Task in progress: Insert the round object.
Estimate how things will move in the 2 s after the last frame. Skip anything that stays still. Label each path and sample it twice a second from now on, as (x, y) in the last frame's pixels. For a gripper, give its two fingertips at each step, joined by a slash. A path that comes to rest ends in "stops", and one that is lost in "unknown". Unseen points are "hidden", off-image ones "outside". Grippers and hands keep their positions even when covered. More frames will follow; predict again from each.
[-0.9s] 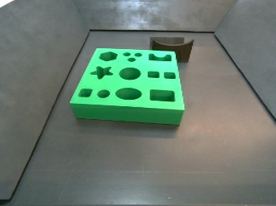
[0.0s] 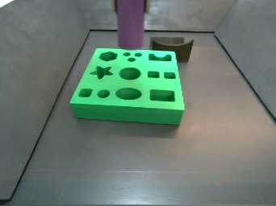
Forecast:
purple cylinder: (131, 18) (128, 41) (126, 51) (130, 56) (132, 68)
robot gripper: (116, 12)/(146, 12) (115, 37)/(141, 38) (114, 49)/(138, 49) (118, 53)/(142, 54) (120, 66)/(143, 67)

